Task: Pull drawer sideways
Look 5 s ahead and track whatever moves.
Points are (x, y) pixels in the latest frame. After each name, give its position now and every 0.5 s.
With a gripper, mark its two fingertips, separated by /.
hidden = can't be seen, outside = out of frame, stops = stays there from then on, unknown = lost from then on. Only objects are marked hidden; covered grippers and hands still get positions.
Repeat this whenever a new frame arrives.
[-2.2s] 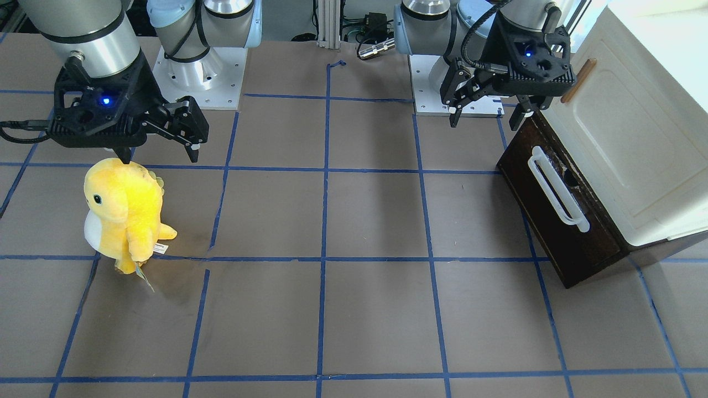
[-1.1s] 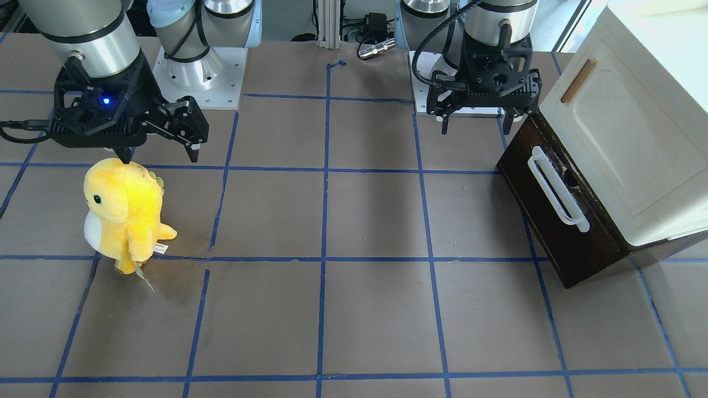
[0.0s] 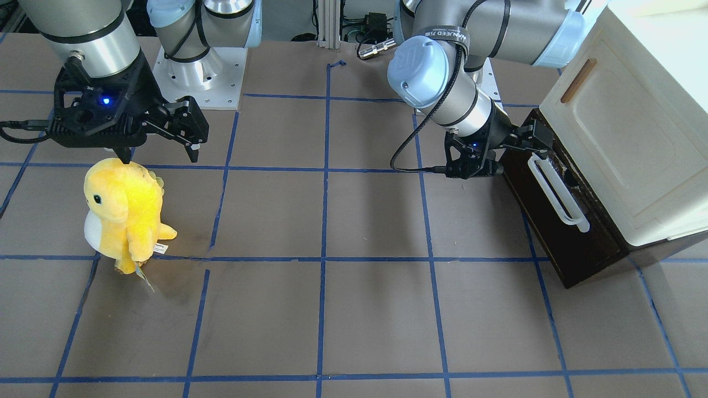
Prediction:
robot's left gripper: (543, 154)/(497, 159) (559, 157)/(512, 163) (585, 156)/(538, 170) (574, 161)/(532, 180) (562, 179)/(524, 194) (558, 189)/(522, 202) (554, 187)/(521, 203) (560, 183)/(528, 201) (567, 182)/(537, 198) (566, 183)/(538, 198) (570, 183)/(544, 197)

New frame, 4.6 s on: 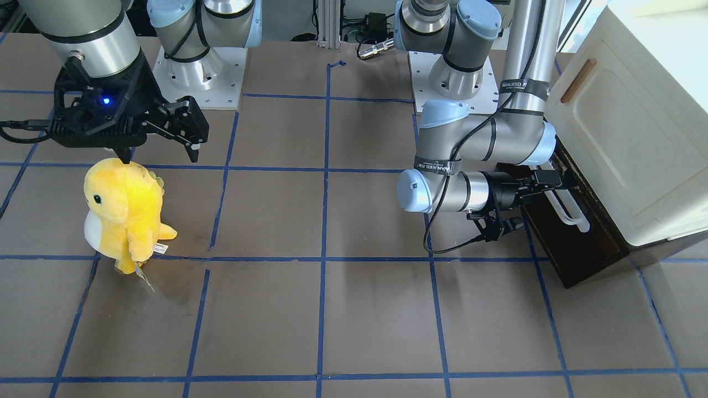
robot's left gripper: (567, 183)/(539, 198) (570, 183)/(544, 197) (569, 184)/(547, 196) (566, 185)/(549, 194) (565, 186)/(549, 194) (563, 187)/(551, 193) (561, 187)/(553, 192) (561, 188)/(554, 192) (560, 189)/(553, 192) (558, 190)/(551, 193) (549, 192)/(543, 195)

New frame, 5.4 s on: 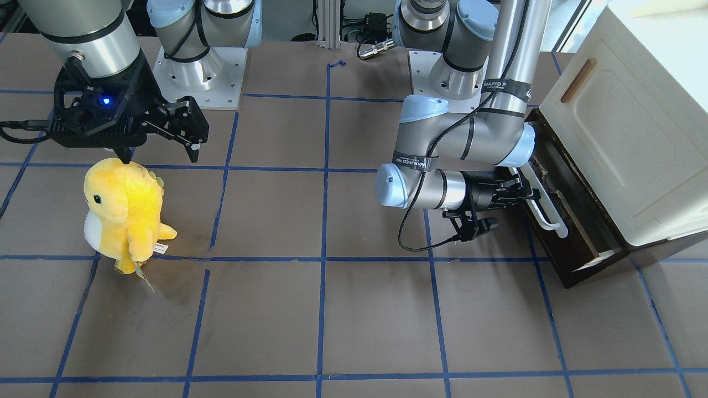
dark wooden drawer with white handle: (572, 197) (567, 198) (562, 198) (557, 199) (555, 200) stops
robot's left gripper: (539, 194)/(532, 197) (530, 195)/(523, 198) (525, 195)/(518, 199) (523, 196)/(516, 199) (520, 197)/(513, 200) (520, 195)/(508, 201) (518, 191)/(491, 204) (483, 187)/(450, 193) (470, 166)/(430, 164) (498, 144)/(455, 141) (510, 139)/(467, 138)

